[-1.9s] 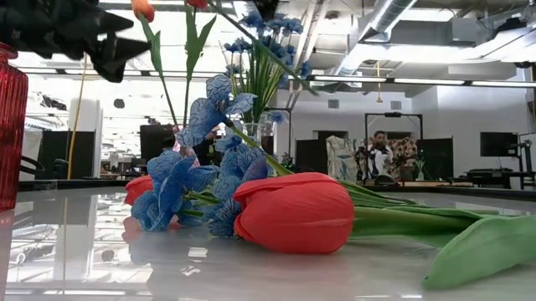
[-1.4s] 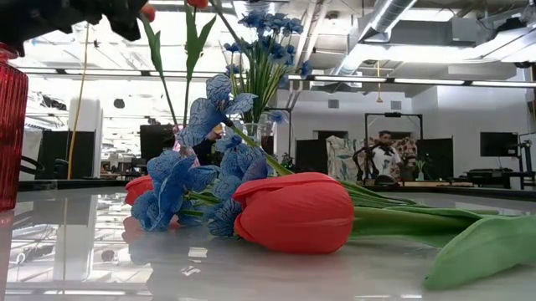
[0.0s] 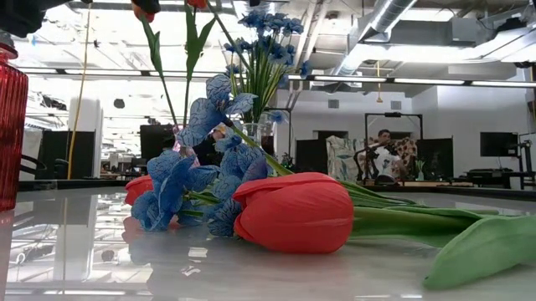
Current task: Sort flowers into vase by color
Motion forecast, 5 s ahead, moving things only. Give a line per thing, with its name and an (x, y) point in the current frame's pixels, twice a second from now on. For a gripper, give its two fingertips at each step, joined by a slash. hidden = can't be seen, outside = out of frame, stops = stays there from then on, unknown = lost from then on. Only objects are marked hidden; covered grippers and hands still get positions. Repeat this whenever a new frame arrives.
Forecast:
red tulip: (224, 29) hidden hidden (6, 8) (11, 15) (13, 21) stops
robot's left gripper: outside outside outside outside outside outside outside outside outside (107, 5)/outside (107, 5)/outside
robot's right gripper: outside outside (230, 11)/(232, 26) (231, 14)/(233, 29) (231, 15)/(233, 29) (231, 15)/(233, 29) (231, 15)/(233, 30) (252, 32)/(251, 45) (307, 65)/(301, 77) (381, 106)/(367, 117) (453, 139)/(421, 148)

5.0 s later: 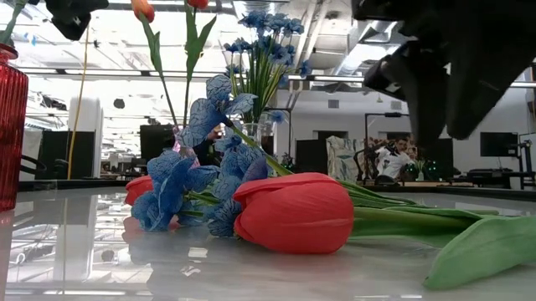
blue flower bunch: (243, 174) (243, 174) (252, 170) (263, 164) (273, 92) (328, 19) (333, 20) (338, 21) (309, 17) (281, 33) (270, 48)
robot's right gripper: (453, 139)/(421, 148) (417, 165)/(392, 170) (420, 241)/(395, 234) (410, 234)/(403, 232) (368, 104)/(365, 106) (357, 50)/(355, 51) (342, 10)/(342, 11) (329, 33)/(330, 35) (296, 37)/(297, 38) (269, 49)/(270, 50) (262, 63)/(263, 65)

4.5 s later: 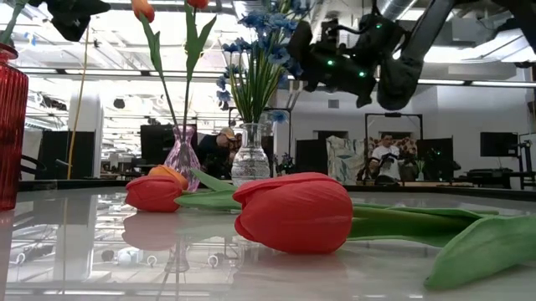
blue flower bunch: (281, 33) (270, 48) (268, 54) (269, 60) (269, 65) (270, 71) (273, 71) (277, 71) (283, 69) (288, 67) (289, 67)
blue flower bunch: (260, 75) (260, 75) (260, 75) (261, 76) (262, 76) (263, 77) (266, 77) (268, 77) (274, 77) stops
clear glass vase: (250, 161) (253, 161) (255, 161) (255, 160) (256, 160) (256, 160) (260, 160) (264, 160) (268, 160) (273, 160) (275, 160)
robot's right gripper: (269, 49)/(270, 50) (262, 63)/(263, 65) (261, 66)/(262, 68) (259, 68)/(263, 73) (257, 71)/(263, 79) (274, 84)/(281, 91) (285, 90)/(291, 97) (283, 119)/(289, 124) (290, 101)/(296, 106) (301, 91)/(307, 97) (289, 100)/(296, 106)

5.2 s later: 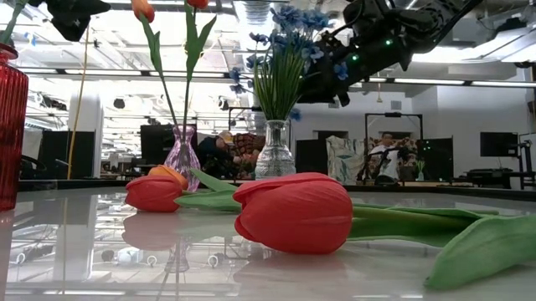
robot's left gripper: (109, 8)/outside (109, 8)/outside (109, 8)/outside (109, 8)/outside (109, 8)/outside (109, 8)/outside (109, 8)/outside (109, 18)/(98, 0) stops
robot's right gripper: (290, 95)/(297, 101) (294, 97)/(303, 107) (295, 97)/(304, 107) (291, 91)/(299, 99) (283, 81)/(289, 87) (294, 98)/(301, 103) (298, 102)/(305, 108) (300, 80)/(306, 86) (298, 79)/(305, 85) (297, 81)/(305, 87) (287, 78)/(296, 84)

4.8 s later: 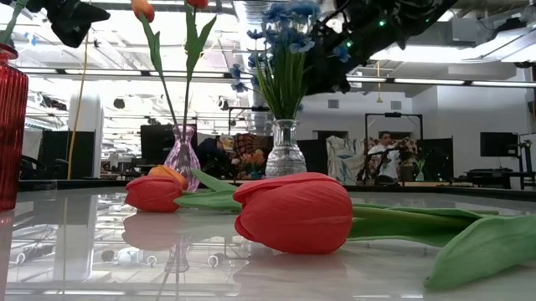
blue flower bunch: (290, 60) (291, 60) (293, 63) (295, 65) (297, 67) stops
robot's left gripper: (109, 17)/outside (109, 17)/outside (109, 17)/outside (109, 17)/outside (109, 17)/outside outside outside stops
robot's right gripper: (288, 89)/(297, 95) (292, 63)/(300, 70) (299, 67)/(306, 74) (313, 90)/(321, 95) (305, 80)/(313, 87) (302, 75)/(309, 82) (314, 80)/(321, 87) (317, 81)/(324, 87) (326, 55)/(332, 62) (343, 4)/(344, 17) outside/(337, 16)

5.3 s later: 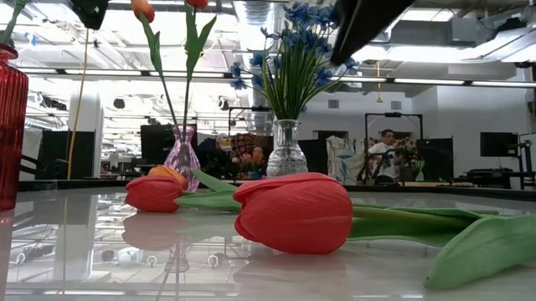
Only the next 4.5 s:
orange tulip: (219, 185) (219, 185) (220, 185) (221, 185) (222, 185) (217, 179) (217, 127) (240, 13) (278, 15) (274, 21)
robot's right gripper: (344, 55)/(333, 65) (292, 161)/(292, 159) (264, 164)/(268, 163) (253, 199)/(258, 194) (257, 209)/(260, 204) (260, 200)/(261, 199) (247, 143)/(248, 143) (266, 24)/(267, 26) outside outside

